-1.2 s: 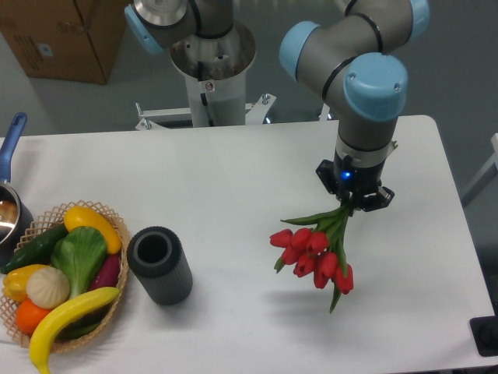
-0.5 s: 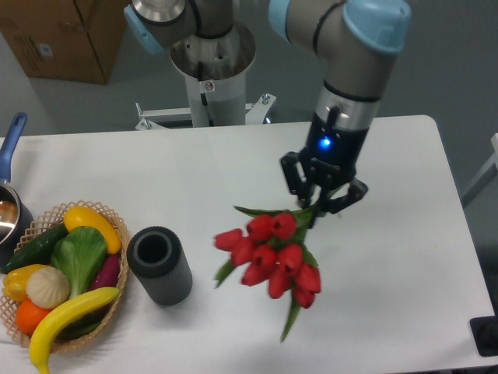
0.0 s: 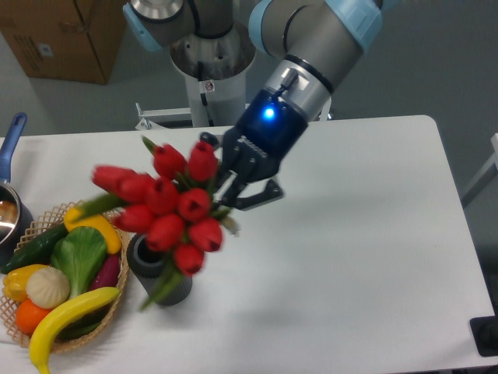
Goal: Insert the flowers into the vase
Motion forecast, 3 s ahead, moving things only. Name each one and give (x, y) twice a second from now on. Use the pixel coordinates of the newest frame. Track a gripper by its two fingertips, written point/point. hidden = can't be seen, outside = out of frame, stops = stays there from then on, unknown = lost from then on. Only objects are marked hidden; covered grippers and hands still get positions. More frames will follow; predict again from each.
red tulip bouquet: (165, 208) (96, 200) (99, 207) (105, 215) (114, 226) (120, 238) (125, 250)
gripper: (201, 218)/(201, 218) (123, 225)/(123, 225) (118, 226)/(118, 226) (130, 233)/(130, 233) (142, 251)/(136, 240) (180, 263)/(154, 221) (253, 234)/(216, 200)

